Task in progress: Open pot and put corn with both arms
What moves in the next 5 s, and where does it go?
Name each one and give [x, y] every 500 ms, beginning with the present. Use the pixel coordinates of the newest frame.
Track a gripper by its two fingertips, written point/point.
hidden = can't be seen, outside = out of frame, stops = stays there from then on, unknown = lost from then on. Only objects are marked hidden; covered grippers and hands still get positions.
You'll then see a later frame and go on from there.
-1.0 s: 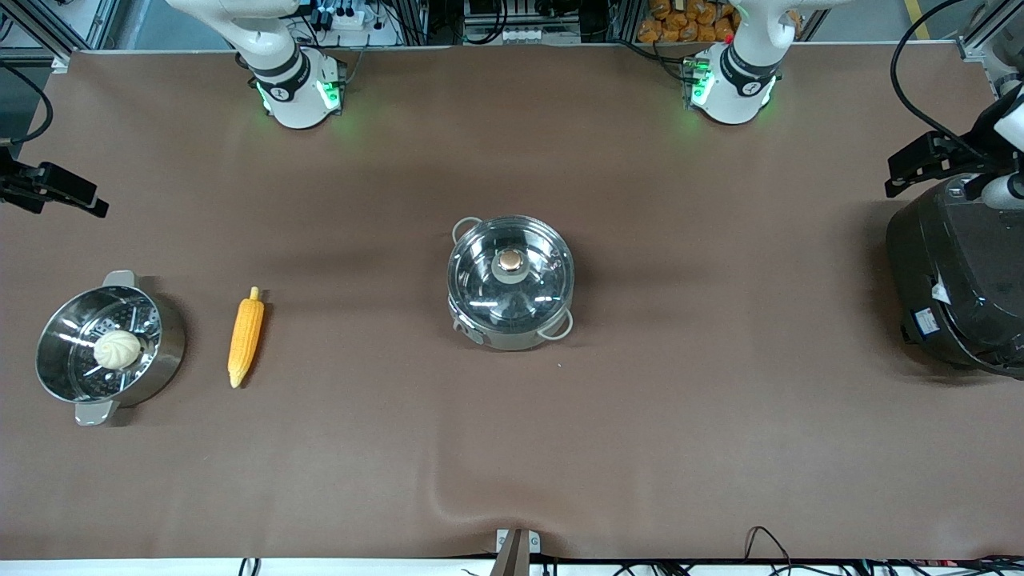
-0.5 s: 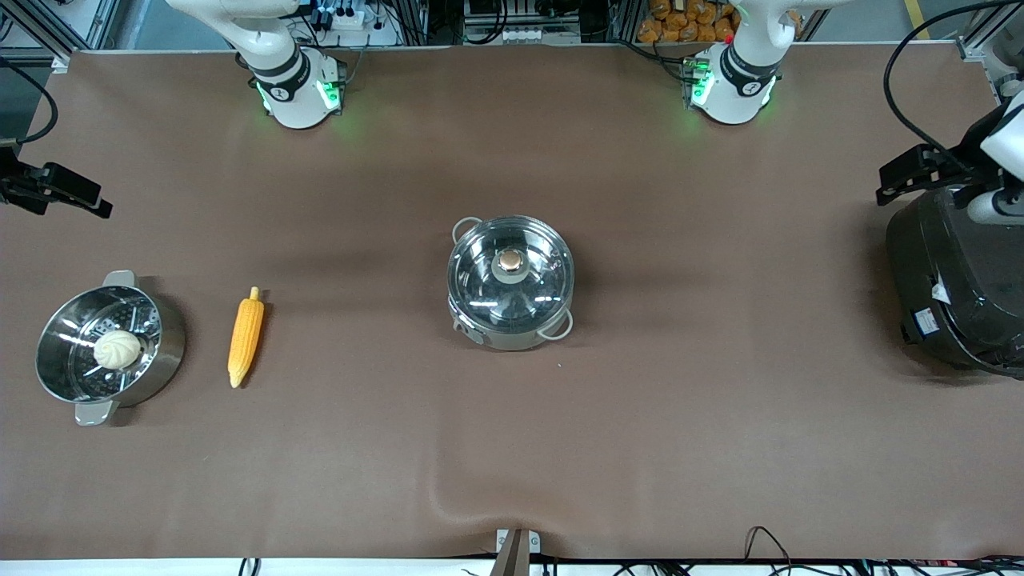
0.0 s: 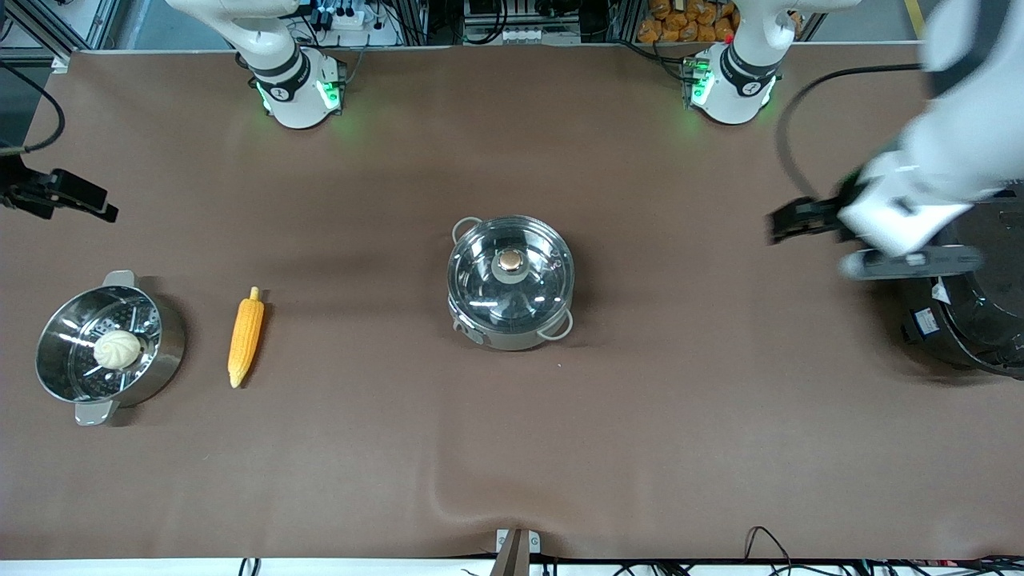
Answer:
glass pot lid: [510, 272] [510, 272] [510, 272] [510, 272] [510, 272] [510, 272] [545, 278] [723, 306] [806, 321] [774, 319] [743, 317]
yellow corn cob: [245, 338] [245, 338] [245, 338] [245, 338] [245, 338] [245, 337] [242, 336] [242, 335] [246, 333] [256, 330] [266, 327]
robot's left gripper: [773, 239]/[834, 236] [580, 261]/[633, 244] [494, 279]/[535, 259] [492, 279]/[525, 263] [491, 273]/[522, 259] [497, 271]/[519, 261] [506, 267]/[529, 256] [699, 294]/[731, 288] [822, 324]/[849, 324] [746, 314]/[769, 312] [731, 313]/[752, 310]
robot's right gripper: [55, 214]/[114, 217] [102, 280]/[155, 284] [123, 321]/[170, 328] [174, 346]/[216, 353] [200, 342]/[240, 347] [231, 335]/[272, 337] [222, 330]/[263, 331] [213, 323]/[253, 322] [225, 323]/[252, 324] [235, 328]/[255, 328] [235, 322]/[254, 316]

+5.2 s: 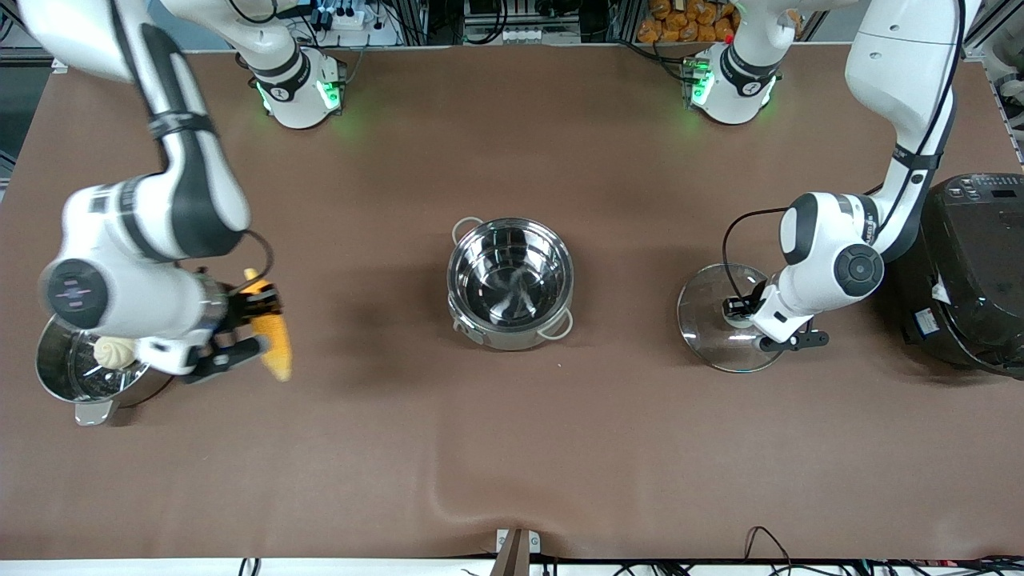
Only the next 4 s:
yellow corn cob: [269, 326] [426, 296] [473, 286] [508, 278] stops
robot's left gripper: [730, 313]/[752, 310] [743, 323]/[783, 319] [850, 310]/[912, 302] [887, 258]/[955, 247] [890, 245]/[954, 238] [884, 235]/[949, 229] [878, 227]/[943, 222] [883, 221]/[951, 214] [887, 215]/[957, 207]
robot's right gripper: [259, 318]/[277, 309] [397, 293]/[412, 279] [485, 279]/[494, 266] [484, 286]/[501, 265] [456, 296]/[492, 269] [326, 333]/[379, 317] [147, 306]/[204, 301] [44, 237]/[107, 236] [45, 216]/[106, 221]

